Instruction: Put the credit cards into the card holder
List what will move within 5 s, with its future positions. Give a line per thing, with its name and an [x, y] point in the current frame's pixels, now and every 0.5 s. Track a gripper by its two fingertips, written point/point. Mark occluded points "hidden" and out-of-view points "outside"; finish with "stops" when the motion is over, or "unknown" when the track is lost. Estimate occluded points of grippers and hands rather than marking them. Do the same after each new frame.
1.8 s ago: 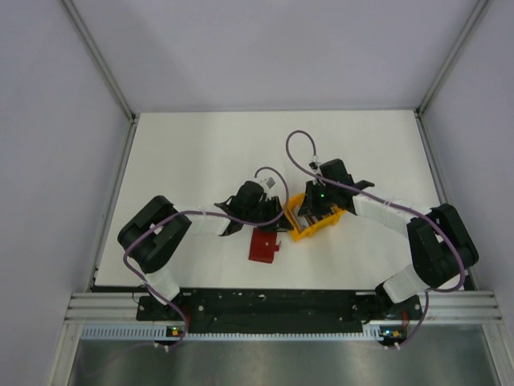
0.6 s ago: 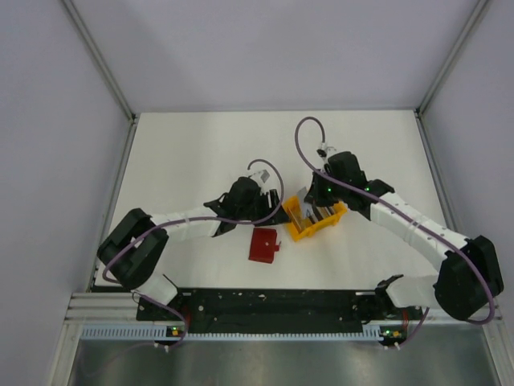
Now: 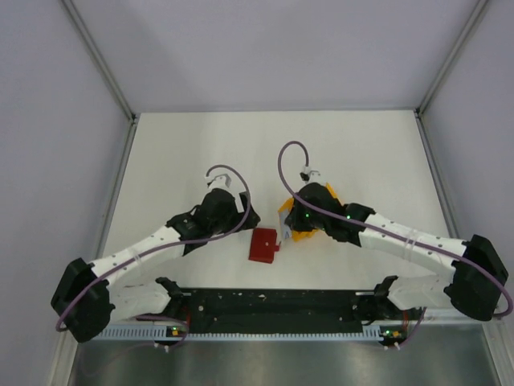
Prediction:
red card holder: [263, 245] [263, 245] [263, 245] [263, 245] [263, 245] [262, 244] [260, 244] [252, 246] stops
silver credit card: [284, 225] [273, 242] [277, 243] [280, 244] [279, 245] [274, 243] [260, 239] [252, 240] stops
robot's left gripper: [234, 223]/[258, 218] [215, 239]/[240, 232] [224, 240]/[238, 237] [240, 248]/[240, 248] [245, 250]/[245, 250] [248, 250]/[248, 250] [244, 247]/[244, 247] [234, 246]/[234, 246] [222, 245]/[224, 244] [219, 240]/[237, 231] [227, 238]/[241, 230]
robot's right gripper: [285, 221]/[285, 221] [273, 237]/[273, 237] [278, 237]/[278, 237] [281, 239]/[281, 239] [279, 240]/[279, 240] [274, 239]/[274, 239] [258, 238]/[258, 238] [246, 243]/[246, 243] [243, 248]/[243, 248] stops

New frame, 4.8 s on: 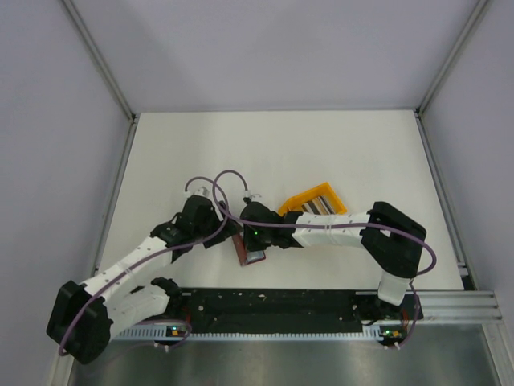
silver credit card: [249, 243] [248, 243] [255, 242] [265, 241] [273, 244] [271, 247] [262, 246] [260, 246] [266, 247] [273, 234] [266, 240]
robot's left gripper: [224, 238]/[241, 228] [231, 236]/[234, 234] [224, 246]/[224, 246] [226, 249]/[226, 249] [228, 249]/[228, 249] [228, 249]/[228, 249] [230, 248]/[230, 248] [233, 246]/[233, 246] [237, 239]/[237, 239] [239, 238]/[239, 238] [237, 244]/[237, 244]
robot's right gripper: [243, 248]/[243, 248] [243, 247]/[243, 247] [249, 243]/[249, 243] [268, 237]/[268, 237] [275, 241]/[275, 241] [272, 244]/[272, 244] [261, 244]/[261, 244] [253, 247]/[253, 247] [265, 242]/[265, 242] [275, 232]/[275, 232] [260, 240]/[260, 240]

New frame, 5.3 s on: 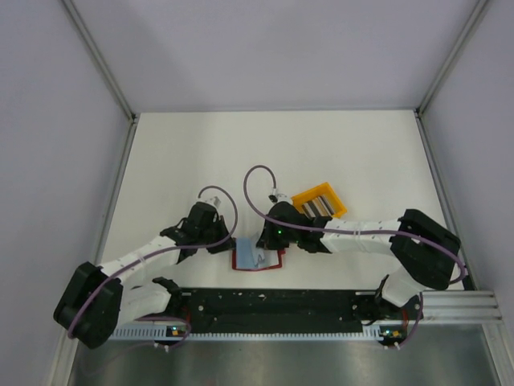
silver credit card: [258, 250] [257, 251] [258, 252] [258, 252] [266, 246] [270, 250] [269, 251] [269, 251] [266, 252] [261, 253] [255, 253]
robot's left gripper: [236, 246]/[236, 246] [224, 250]/[237, 245] [225, 253]/[239, 246] [234, 253]/[237, 251] stops
robot's right gripper: [257, 245]/[257, 245] [257, 246]/[257, 246] [257, 246]/[257, 246] [258, 246]/[258, 246] [265, 241]/[265, 241] [271, 245]/[271, 245] [269, 246]/[269, 246] [267, 245]/[267, 245] [265, 247]/[265, 247] [262, 248]/[262, 248] [257, 251]/[259, 251]

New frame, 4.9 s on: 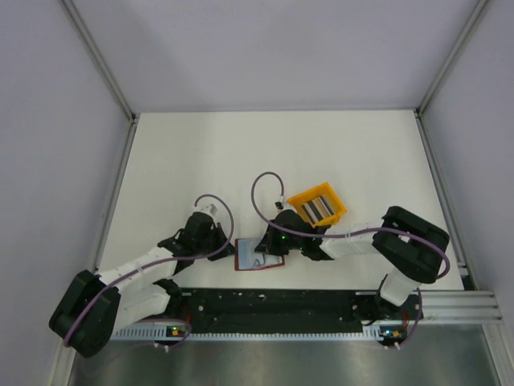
yellow plastic bin: [312, 211] [312, 211] [312, 211] [312, 211] [311, 212] [310, 214] [309, 216] [308, 216] [306, 217] [304, 219] [301, 220]
robot's right gripper: [256, 250]/[257, 251] [263, 253]/[268, 253] [251, 254]/[256, 254] [255, 247]/[265, 246] [283, 208]/[299, 208] [282, 219]/[298, 219] [279, 220]/[292, 220] [283, 219]/[290, 219] [286, 219]/[289, 219] [285, 220]/[287, 220] [280, 223]/[281, 223]

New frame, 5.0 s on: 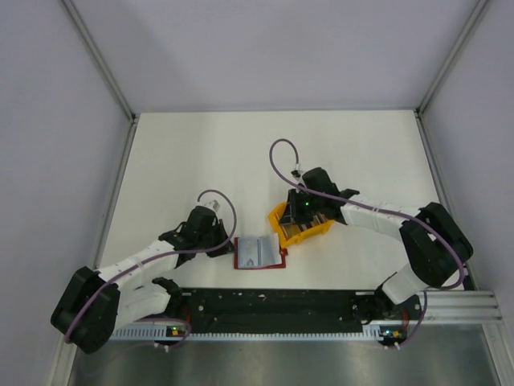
robot's right gripper: [279, 223]/[281, 223] [277, 223]/[278, 223] [275, 225]/[277, 225] [276, 225]/[276, 225] [280, 224]/[281, 224] [274, 226]/[279, 226] [272, 226]/[277, 226] [268, 228]/[276, 228] [271, 229]/[277, 229] [269, 227]/[278, 227] [266, 229]/[276, 228]

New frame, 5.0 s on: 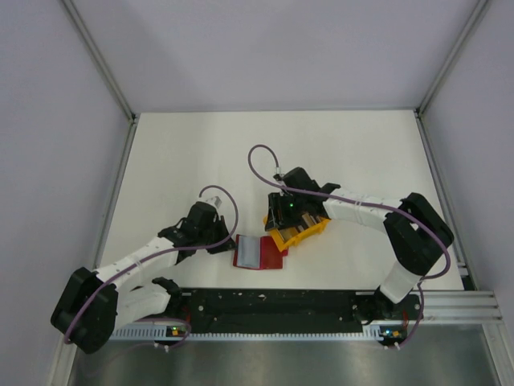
yellow plastic bin: [296, 223] [295, 224] [293, 225] [291, 227] [288, 229] [287, 230] [287, 230] [284, 232] [286, 232] stops
robot's right gripper: [266, 229]/[276, 228] [269, 229]/[275, 228] [274, 228]/[274, 228] [274, 228]/[274, 228] [268, 228]/[269, 228] [266, 229]/[266, 229] [264, 230]/[266, 230] [262, 233]/[263, 233] [260, 237]/[263, 237] [262, 232]/[269, 232] [272, 231]/[284, 229]

